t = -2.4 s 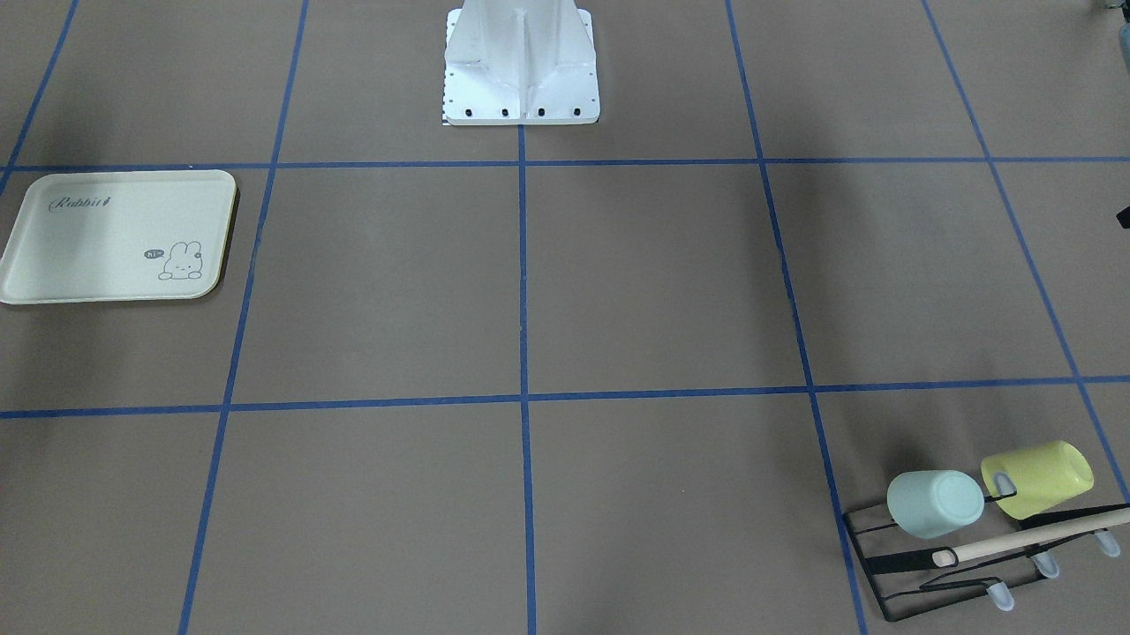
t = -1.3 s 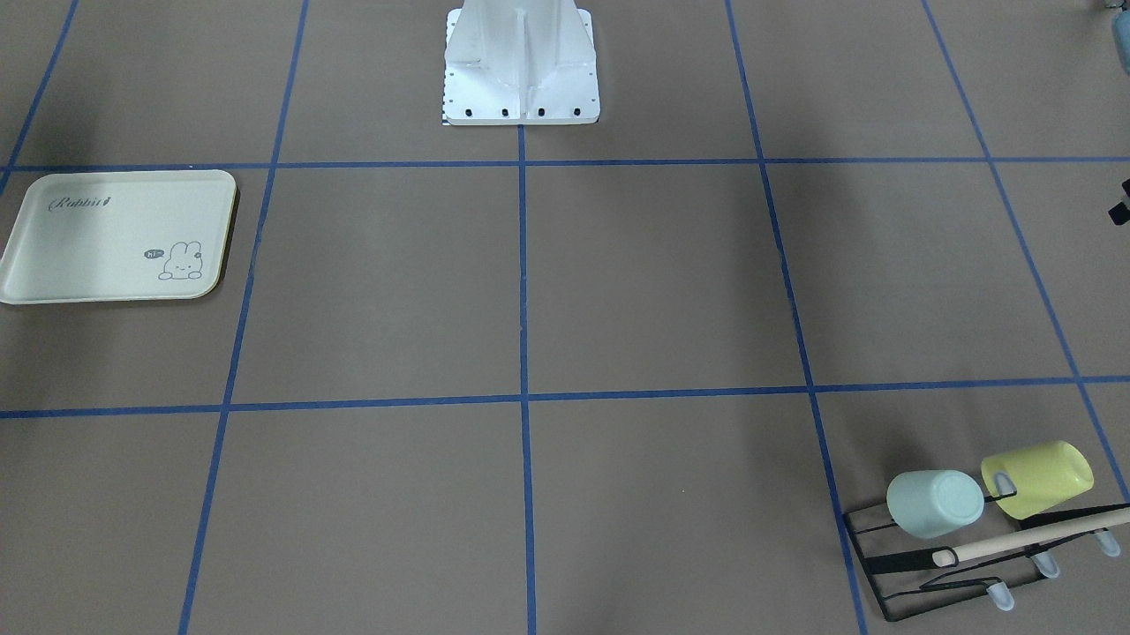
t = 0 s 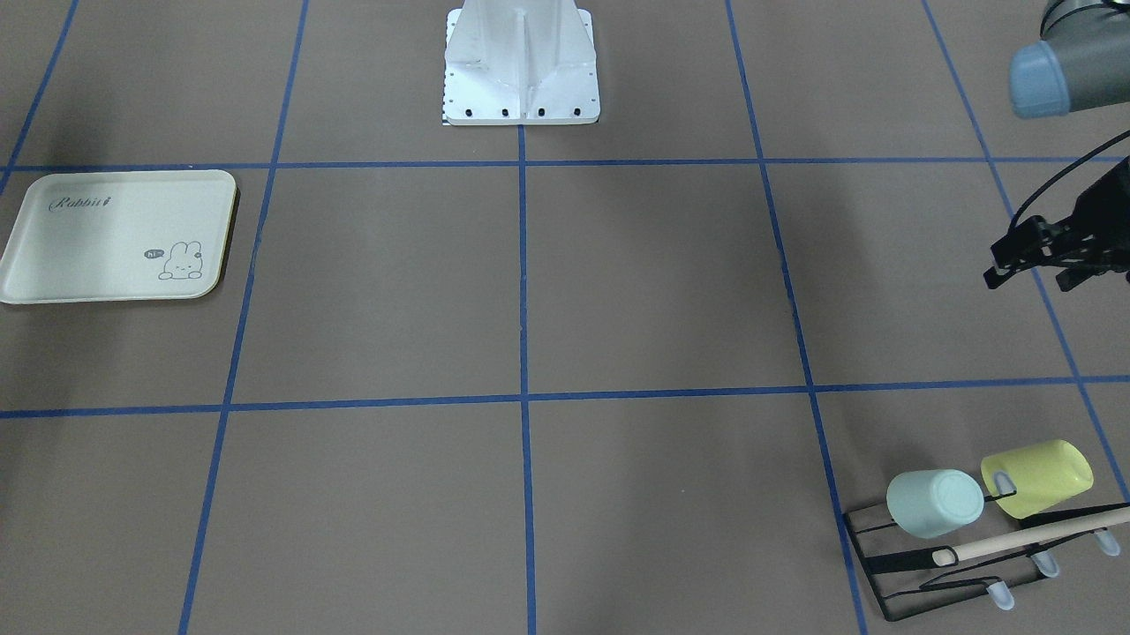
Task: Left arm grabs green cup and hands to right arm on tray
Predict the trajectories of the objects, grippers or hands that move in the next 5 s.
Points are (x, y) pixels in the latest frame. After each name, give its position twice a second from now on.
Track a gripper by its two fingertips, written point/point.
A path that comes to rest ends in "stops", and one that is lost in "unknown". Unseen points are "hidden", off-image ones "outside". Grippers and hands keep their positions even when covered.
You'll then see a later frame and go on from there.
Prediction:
pale green cup: (934, 503) (934, 503) (934, 503) (934, 503) (934, 503) (934, 503) (934, 503) (934, 503) (934, 503) (945, 503) (969, 504)
robot's left gripper: (1060, 285)/(993, 281) (969, 354)/(895, 355) (947, 408)/(872, 412) (958, 447)/(882, 452) (966, 460)/(890, 466) (969, 473)/(891, 479) (974, 480)/(898, 486) (982, 488)/(905, 494) (985, 493)/(909, 498) (980, 498)/(921, 503) (1016, 503)/(956, 506)

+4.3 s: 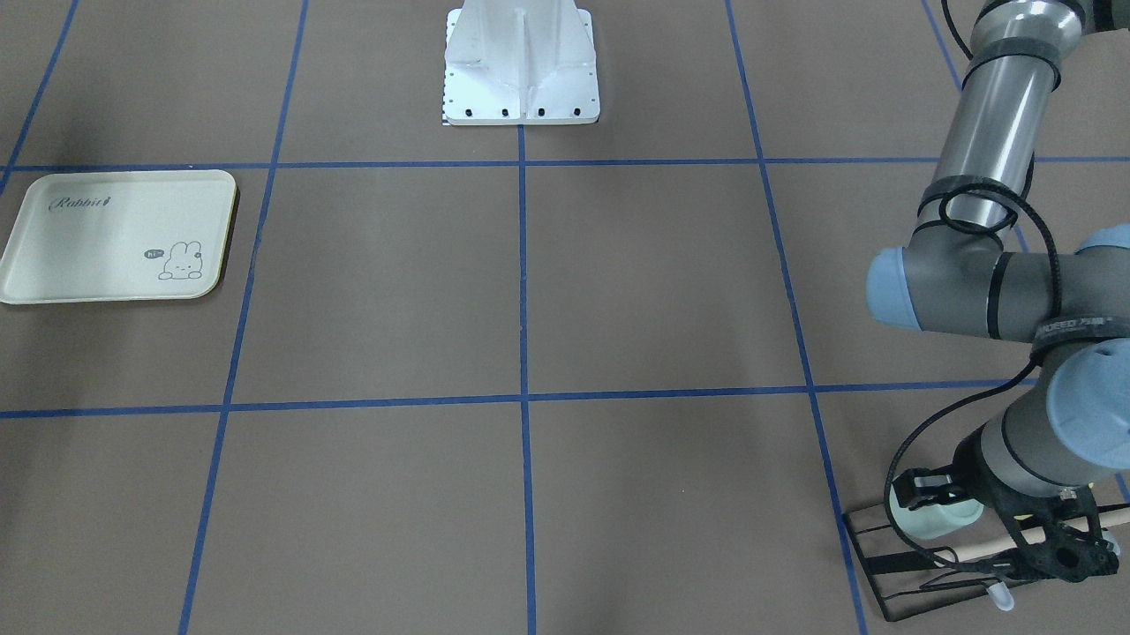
pale green cup: (934, 503) (959, 504) (949, 488) (853, 432) (757, 376) (659, 332) (560, 293) (544, 260) (537, 228) (552, 201) (547, 170)
robot's left gripper: (983, 495)/(912, 501) (1000, 504)/(942, 508) (1026, 485)/(962, 489) (1001, 407)/(934, 413) (833, 347)/(775, 356) (680, 320)/(629, 328) (604, 279)/(560, 285) (582, 243)/(550, 252) (568, 209)/(544, 221) (587, 178)/(577, 191) (564, 145)/(562, 158)
robot's right gripper: outside outside outside outside (19, 287)/outside (110, 291)/(39, 310) (199, 278)/(141, 294) (284, 230)/(239, 255) (327, 165)/(299, 200) (349, 113)/(334, 157) (389, 67)/(394, 118)

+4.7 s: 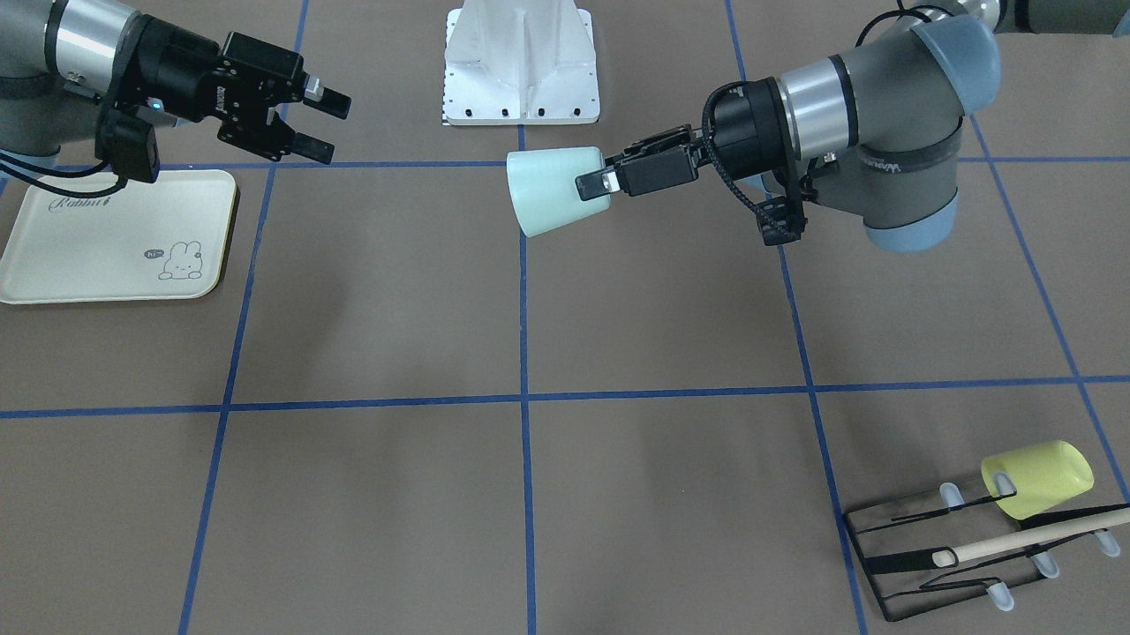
pale green cup: (558, 189) (539, 155) (519, 121) (507, 83) (503, 39) (487, 18) (473, 15) (468, 16) (469, 13) (437, 54) (392, 112)
robot's left gripper: (585, 165)/(579, 177) (551, 133)/(547, 147) (539, 113)/(536, 131) (536, 62)/(532, 81) (536, 26)/(531, 44) (514, 5)/(508, 23) outside/(494, 18) (495, 1)/(487, 20) outside/(492, 21) outside/(530, 20) (592, 53)/(578, 69)
robot's right gripper: (370, 91)/(365, 138) (397, 54)/(404, 108) (418, 25)/(425, 89) (428, 18)/(434, 83) (441, 25)/(445, 83) (450, 30)/(453, 87) (462, 39)/(463, 74) (461, 42)/(462, 50) (457, 40)/(457, 44) (447, 41)/(448, 45) (400, 102)/(400, 105)

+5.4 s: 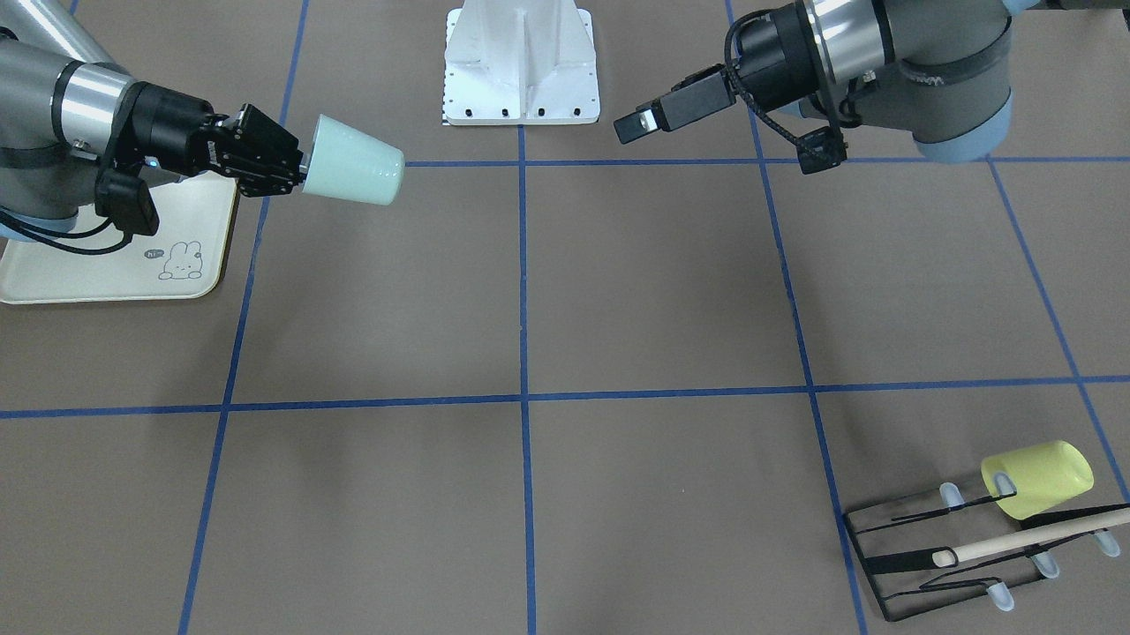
pale green cup: (353, 162) (270, 233) (195, 259) (122, 278) (105, 259) (99, 233) (92, 208) (100, 211) stops
robot's left gripper: (636, 121)/(616, 133) (697, 180)/(673, 193) (786, 231)/(756, 243) (863, 262)/(821, 274) (911, 261)/(855, 275) (914, 255)/(856, 269) (913, 253)/(855, 267) (911, 254)/(852, 267) (909, 253)/(851, 266) (912, 252)/(852, 262) (997, 237)/(930, 239)
robot's right gripper: (341, 180)/(341, 181) (252, 245)/(251, 247) (168, 289)/(167, 290) (100, 295)/(97, 296) (51, 237)/(49, 237) (45, 223)/(42, 223) (67, 216)/(65, 217) (81, 219)/(79, 220) (97, 214)/(63, 223) (79, 201)/(16, 218) (18, 212)/outside

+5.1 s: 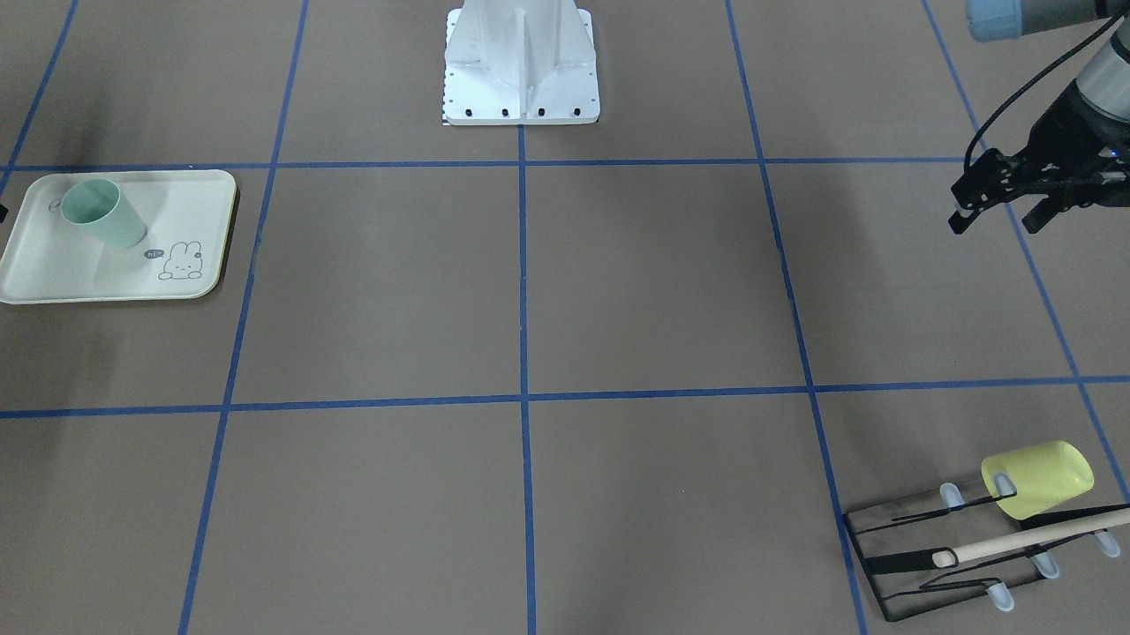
robot's left gripper: (1026, 230)/(957, 230) (1095, 210)/(1027, 205) (1113, 199)/(1049, 191) (1116, 197)/(1052, 189) (1118, 195)/(1053, 188) (1118, 194)/(1053, 187) (1121, 195)/(1055, 188) (1126, 199)/(1059, 194) outside/(1066, 207) outside/(1083, 215) outside/(1106, 218)
robot's right gripper: (4, 219)/outside outside outside outside outside outside outside outside outside outside outside

